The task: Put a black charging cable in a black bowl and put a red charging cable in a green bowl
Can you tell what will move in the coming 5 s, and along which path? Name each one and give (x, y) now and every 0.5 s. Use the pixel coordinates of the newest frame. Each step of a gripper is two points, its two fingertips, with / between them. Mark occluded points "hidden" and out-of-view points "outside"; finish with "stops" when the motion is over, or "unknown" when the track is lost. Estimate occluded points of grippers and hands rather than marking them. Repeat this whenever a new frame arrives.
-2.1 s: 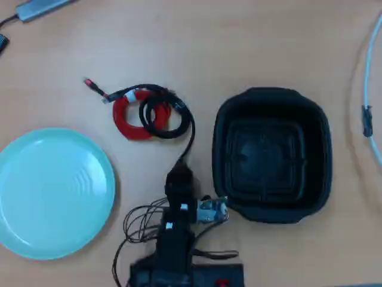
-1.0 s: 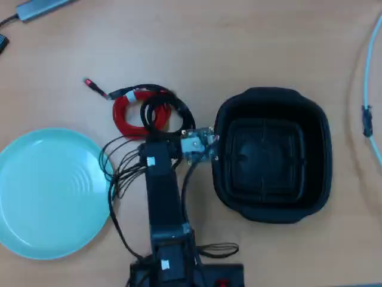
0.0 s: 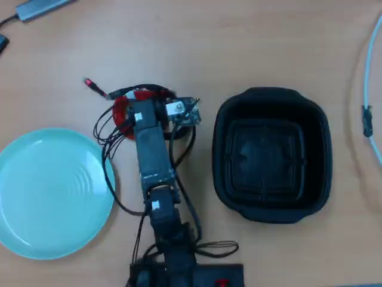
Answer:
black charging cable: (165, 115) (165, 115) (165, 115) (165, 117) (163, 122) (128, 135) (146, 130) (186, 130) (235, 145) (272, 139) (274, 149)
gripper: (161, 118)/(153, 140) (165, 125)/(154, 144) (168, 131)/(155, 148) (167, 134)/(155, 149) (157, 147)/(157, 147) (122, 138)/(122, 138) (131, 129)/(131, 129) (198, 125)/(198, 125) (244, 142)/(244, 142) (274, 142)/(274, 142) (295, 130)/(276, 141)

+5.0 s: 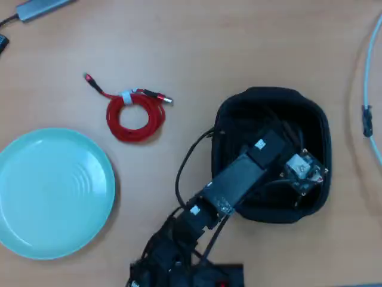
red charging cable: (133, 113) (133, 113) (133, 113) (133, 113) (133, 114) (133, 117) (134, 121) (95, 148) (59, 189) (55, 204) (59, 204)
gripper: (295, 130)/(276, 141) (212, 81)/(202, 102) (123, 110)/(130, 130) (132, 123)/(133, 141) (137, 131)/(136, 148) (135, 144)/(135, 146) (128, 136)/(128, 136) (95, 147)/(95, 147) (55, 188)/(55, 188) (40, 203)/(40, 203) (41, 178)/(61, 203)

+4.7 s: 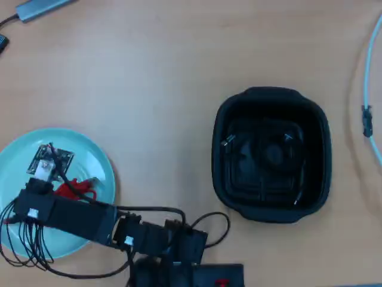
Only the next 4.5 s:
red charging cable: (59, 206) (60, 203) (65, 215) stops
gripper: (36, 194)/(45, 204) (46, 169)/(64, 196) (55, 130)/(68, 163) (120, 101)/(118, 127) (151, 103)/(157, 124) (174, 138)/(177, 160) (186, 164)/(185, 185) (185, 167)/(185, 185) stops

